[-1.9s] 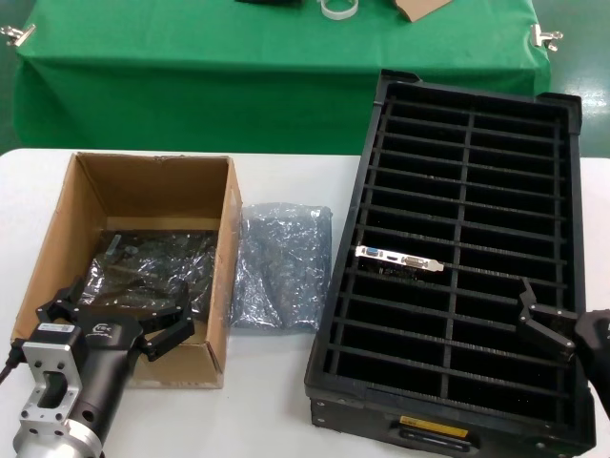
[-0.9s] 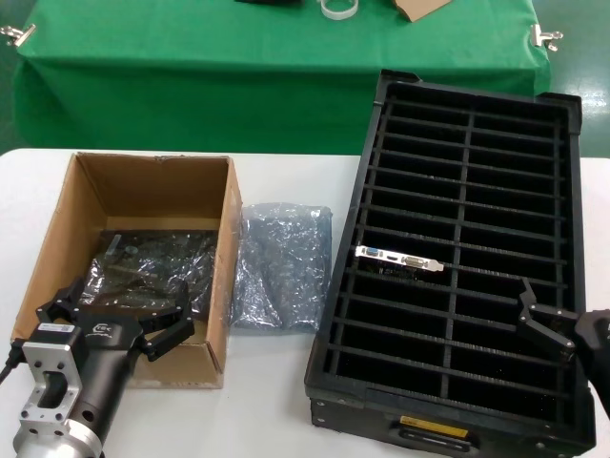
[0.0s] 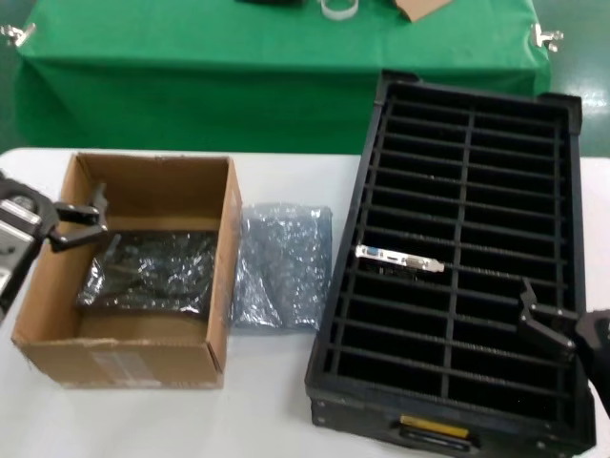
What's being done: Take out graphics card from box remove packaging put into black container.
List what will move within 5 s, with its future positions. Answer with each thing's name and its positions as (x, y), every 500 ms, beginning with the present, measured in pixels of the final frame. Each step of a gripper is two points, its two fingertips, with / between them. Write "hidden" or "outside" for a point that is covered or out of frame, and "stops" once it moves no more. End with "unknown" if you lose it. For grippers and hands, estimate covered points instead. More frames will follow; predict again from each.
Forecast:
robot's left gripper: outside/(102, 188) (79, 178)/(133, 250) (127, 199)/(160, 275) (144, 217)/(158, 297) (141, 228)/(149, 306) (129, 194)/(140, 272) (140, 215)/(142, 296) (151, 244)/(139, 324) (146, 225)/(141, 302) (137, 208)/(141, 284) (138, 219)/(142, 288)

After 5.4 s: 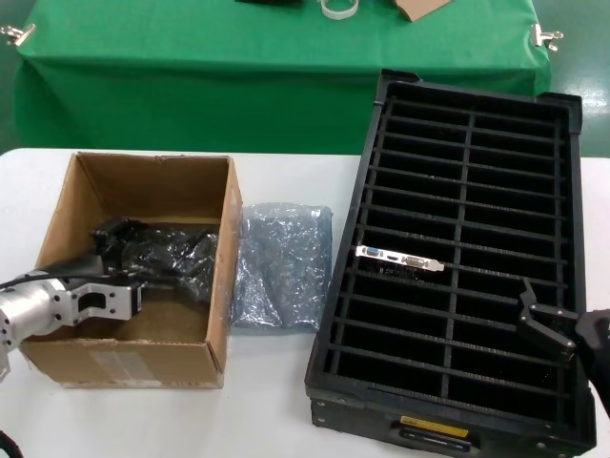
graphics card with gold edge connector: (157, 257) (157, 253) (156, 247) (152, 228) (140, 201) (118, 159) (105, 136) (108, 137) (119, 146) (139, 130) (162, 130)
translucent anti-static bag: (155, 259) (156, 255) (155, 249) (149, 228) (138, 201) (114, 157) (99, 133) (100, 134) (108, 144) (121, 125) (140, 123)
robot's left gripper: (141, 231)/(142, 283) (146, 249)/(146, 276) (144, 252)/(144, 260) (142, 214)/(143, 219) (119, 184)/(121, 188) (74, 146)/(78, 150) (37, 94)/(43, 98) (74, 127)/(79, 132) (66, 124)/(72, 129) (92, 100)/(98, 104) (122, 101)/(127, 106)
robot's right gripper: (517, 285)/outside (517, 285)/outside (517, 285)/outside (517, 285)/outside (517, 285)/outside (517, 285)/outside (514, 281)/outside (385, 210)/(478, 155) (269, 195)/(347, 120) (199, 201)/(261, 130) (190, 174)/(221, 139)

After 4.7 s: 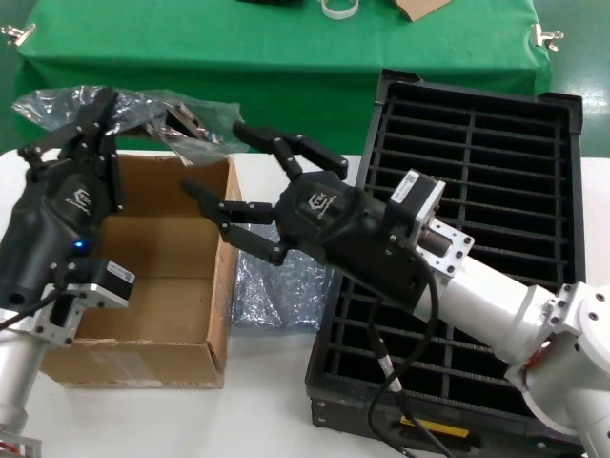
graphics card with gold edge connector: (154, 127) (168, 133) (163, 139) (186, 160) (184, 173) (185, 182) (190, 189) (194, 195) (195, 187) (210, 162) (249, 140)
translucent anti-static bag: (133, 120) (145, 124) (138, 130) (163, 153) (159, 163) (160, 170) (163, 176) (167, 181) (164, 175) (151, 154) (134, 120)
robot's left gripper: (110, 99)/(114, 104) (120, 105)/(124, 110) (115, 111)/(119, 115) (144, 131)/(148, 135) (143, 137)/(147, 142) (139, 150)/(143, 155) (146, 153)/(151, 158) (164, 170)/(168, 175) (149, 154)/(153, 159) (141, 141)/(145, 145) (105, 114)/(109, 119)
robot's right gripper: (187, 192)/(237, 135) (200, 165)/(222, 142) (215, 162)/(221, 157) (213, 171)/(217, 167) (216, 175)/(219, 171) (215, 179)/(226, 168) (204, 195)/(227, 170) (201, 191)/(216, 174) (204, 183)/(213, 174) (231, 163)/(240, 155) (281, 143)/(290, 134)

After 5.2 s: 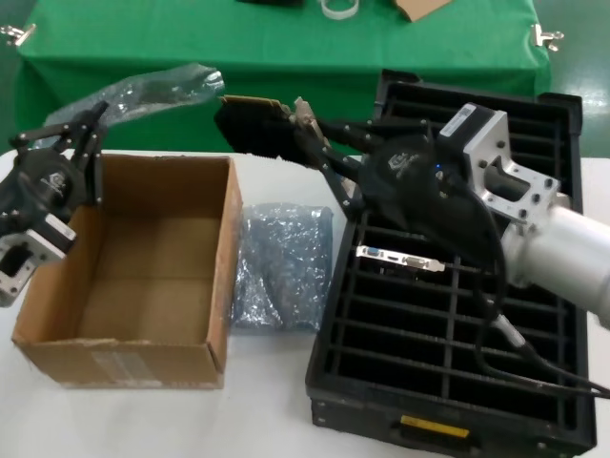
graphics card with gold edge connector: (269, 133) (366, 155) (464, 124) (504, 109) (510, 112) (511, 114) (498, 109) (500, 104) (492, 122) (481, 146) (449, 164)
translucent anti-static bag: (127, 105) (164, 57) (241, 85) (277, 137) (274, 179) (271, 211) (269, 210) (277, 231) (281, 254) (282, 278) (282, 273)
robot's left gripper: (96, 105)/(100, 110) (100, 42)/(107, 46) (208, 93)/(213, 95) (268, 204)/(272, 203) (247, 219)/(252, 218) (238, 224)/(242, 224) (235, 216)/(239, 216) (251, 236)/(255, 235) (250, 231)/(260, 229) (227, 206)/(258, 199) (197, 180)/(251, 167)
robot's right gripper: (299, 149)/(309, 139) (388, 176)/(399, 167) (483, 118)/(497, 111) (516, 92)/(531, 85) (502, 91)/(518, 83) (493, 104)/(507, 96) (494, 102)/(508, 94) (503, 101)/(518, 93) (460, 55)/(473, 45) (478, 134)/(489, 124) (440, 147)/(449, 138)

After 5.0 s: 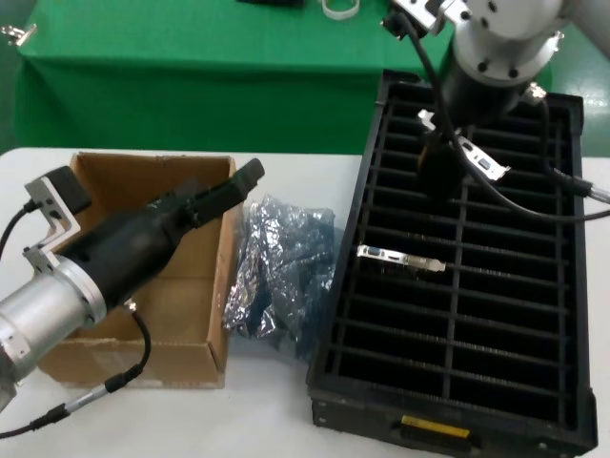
graphics card with gold edge connector: (449, 164) (441, 172) (433, 180) (425, 188) (429, 198) (420, 206) (421, 213) (426, 214) (428, 209) (418, 194) (418, 191)
robot's left gripper: (197, 180)/(251, 167) (186, 174)/(251, 158) (181, 168)/(247, 153) (174, 173)/(241, 160) (165, 173)/(234, 160) (161, 174)/(231, 162) (160, 175)/(231, 163) (153, 174)/(224, 161) (152, 171)/(223, 159) (146, 165)/(217, 153) (145, 158)/(216, 146)
robot's right gripper: (440, 147)/(449, 138) (420, 157)/(427, 149) (416, 160)/(423, 151) (418, 170)/(426, 161) (428, 185)/(435, 176) (418, 191)/(425, 182) (424, 209)/(430, 201) (424, 214)/(430, 205) (438, 203)/(443, 194) (414, 180)/(418, 171) (420, 186)/(422, 176)

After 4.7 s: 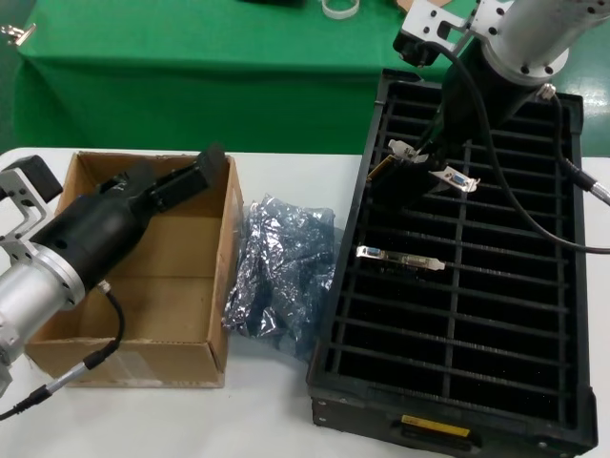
graphics card with gold edge connector: (411, 183) (422, 197) (428, 198) (429, 198) (434, 197) (425, 195) (432, 202) (443, 200) (452, 198) (448, 201) (445, 205)
translucent anti-static bag: (282, 272) (282, 272) (282, 272) (282, 271) (281, 267) (280, 263) (283, 263) (285, 265) (287, 264) (286, 261) (286, 259)
graphics card with silver bracket: (398, 266) (398, 266) (398, 266) (398, 265) (398, 259) (397, 255) (401, 257) (406, 258) stops
robot's left gripper: (143, 161)/(213, 149) (150, 157)/(222, 145) (194, 143)/(265, 132) (216, 126)/(285, 119) (215, 131)/(285, 126) (212, 142)/(281, 137) (208, 143)/(277, 139) (201, 141)/(270, 137) (200, 140)/(269, 136) (201, 147)/(268, 142) (193, 151)/(259, 145)
robot's right gripper: (412, 176)/(416, 166) (427, 189)/(429, 180) (431, 192)/(433, 181) (438, 193)/(440, 183) (442, 190)/(444, 180) (426, 186)/(430, 177) (447, 200)/(451, 191) (460, 197)/(463, 188) (466, 195)/(469, 185) (459, 196)/(462, 186) (450, 208)/(453, 198)

